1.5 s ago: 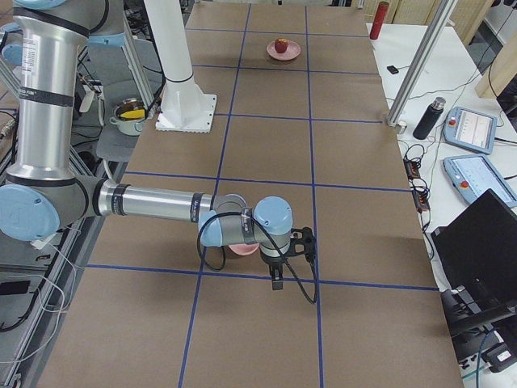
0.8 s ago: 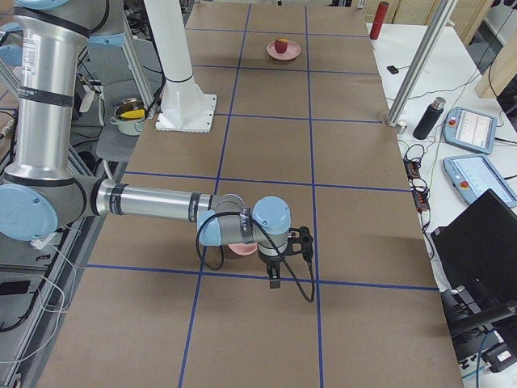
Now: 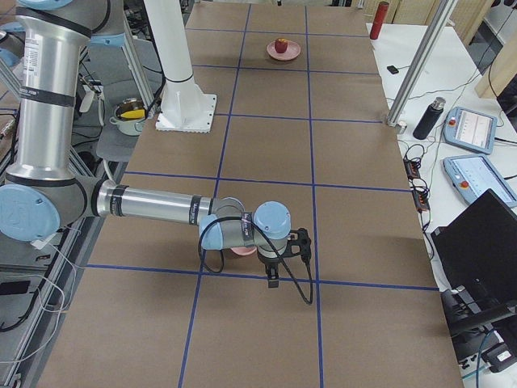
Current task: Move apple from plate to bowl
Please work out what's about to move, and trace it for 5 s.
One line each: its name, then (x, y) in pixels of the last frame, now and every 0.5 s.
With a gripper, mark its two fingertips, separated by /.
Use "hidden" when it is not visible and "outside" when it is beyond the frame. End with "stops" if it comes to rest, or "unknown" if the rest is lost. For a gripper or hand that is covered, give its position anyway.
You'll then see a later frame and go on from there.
pink bowl: (243, 243) (243, 243) (243, 243) hidden hidden hidden hidden hidden hidden hidden (278, 96)
left gripper: (273, 287)/(273, 283) (267, 284)/(267, 280) (261, 281)/(261, 277) (255, 279)/(255, 274) (250, 277)/(250, 271) (246, 271)/(247, 266) (249, 257)/(250, 251) (253, 242)/(253, 237) (258, 209)/(257, 204) (266, 151)/(264, 147) (273, 106)/(270, 102)

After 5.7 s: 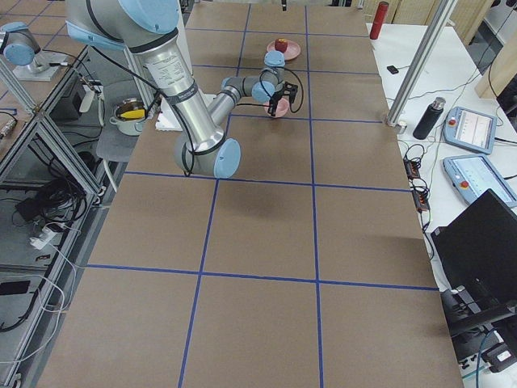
red apple: (281, 45) (281, 45) (281, 45) (281, 48) (281, 55) (281, 61) (281, 74) (280, 98) (278, 101) (277, 105) (276, 107)
left gripper: (272, 116)/(269, 113) (271, 122)/(268, 119) (270, 126)/(267, 123) (273, 138)/(271, 134) (279, 160)/(278, 156) (285, 182)/(285, 178) (289, 202)/(289, 198) (289, 219)/(289, 214) (289, 220)/(289, 215) stops
right gripper: (284, 11)/(284, 8) (287, 28)/(287, 25) (285, 41)/(285, 37) (282, 50)/(282, 45) (283, 57)/(283, 52) (283, 64)/(283, 58) (283, 77)/(283, 72) (282, 101)/(282, 95) (281, 103)/(281, 97) (280, 105)/(280, 99) (277, 92)/(277, 87)

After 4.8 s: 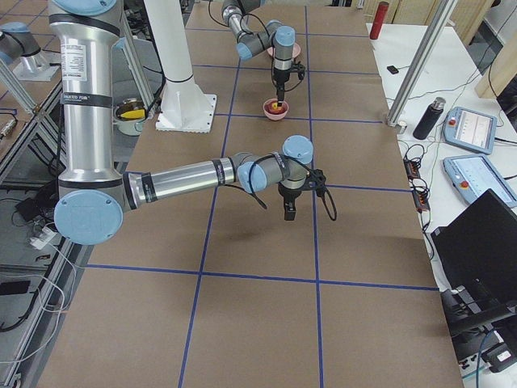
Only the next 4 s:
left gripper: (289, 221)/(289, 216) (290, 226)/(290, 221) (295, 232)/(295, 227) (301, 238)/(301, 233) (305, 241)/(305, 236) (305, 244)/(305, 239) (304, 246)/(304, 241) stops
right gripper: (279, 106)/(279, 100) (274, 77)/(274, 73) (278, 44)/(278, 41) (283, 26)/(283, 23) outside outside outside outside outside

